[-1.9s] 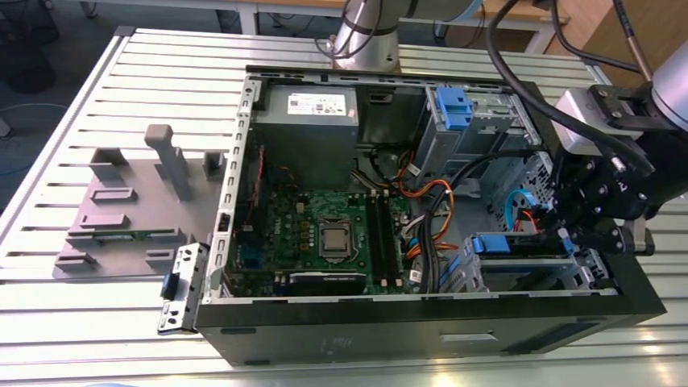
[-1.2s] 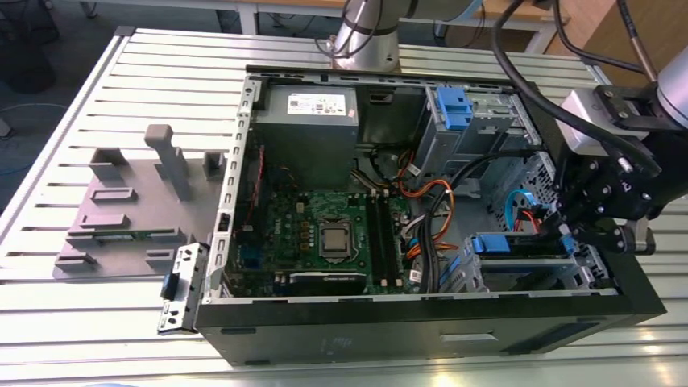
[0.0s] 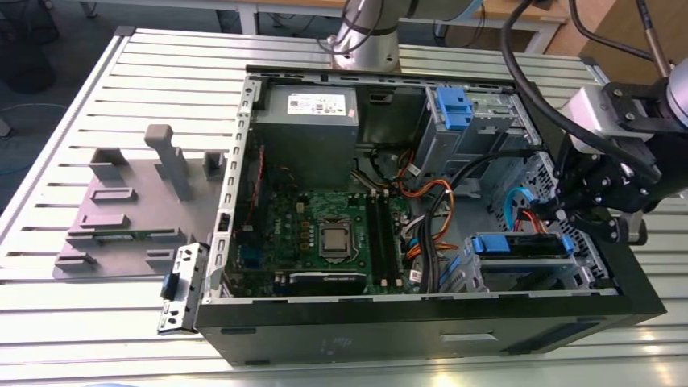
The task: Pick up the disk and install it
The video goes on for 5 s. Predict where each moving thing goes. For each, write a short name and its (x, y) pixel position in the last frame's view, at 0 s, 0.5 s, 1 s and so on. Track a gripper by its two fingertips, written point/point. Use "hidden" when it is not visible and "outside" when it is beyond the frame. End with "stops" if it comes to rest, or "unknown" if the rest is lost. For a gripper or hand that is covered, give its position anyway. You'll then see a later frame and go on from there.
gripper: (545, 214)/(546, 214) (549, 213)/(549, 213) (553, 212)/(553, 212) (558, 207)/(558, 208) (562, 203)/(562, 204) (564, 201)/(565, 201) (564, 201)/(565, 201) (564, 201)/(565, 201) (564, 198)/(565, 204) (561, 191)/(568, 212) (561, 189)/(570, 216)

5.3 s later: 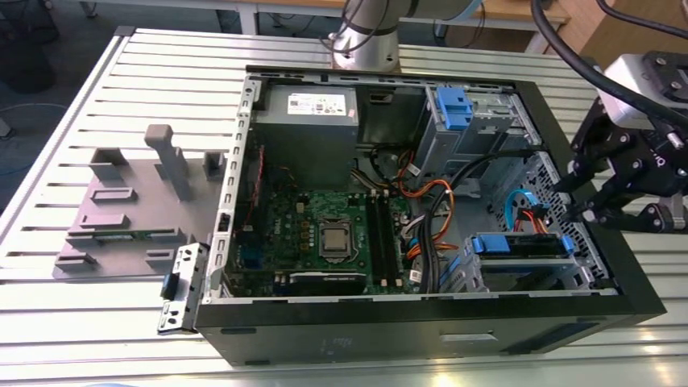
gripper: (561, 190)/(569, 217) (554, 190)/(562, 217) (546, 190)/(554, 217) (543, 191)/(551, 218) (543, 197)/(553, 224) (543, 200)/(552, 227) (542, 202)/(551, 229) stops

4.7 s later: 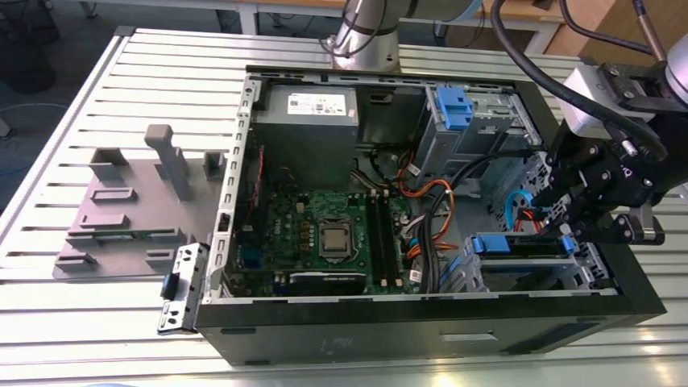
gripper: (540, 205)/(549, 232) (539, 205)/(549, 232) (539, 206)/(548, 232) (538, 207)/(547, 233) (538, 207)/(546, 233) (540, 215)/(543, 225) (540, 218)/(542, 223) (541, 218)/(542, 224) (539, 222)/(540, 227) (538, 227)/(539, 232) (536, 229)/(538, 234)

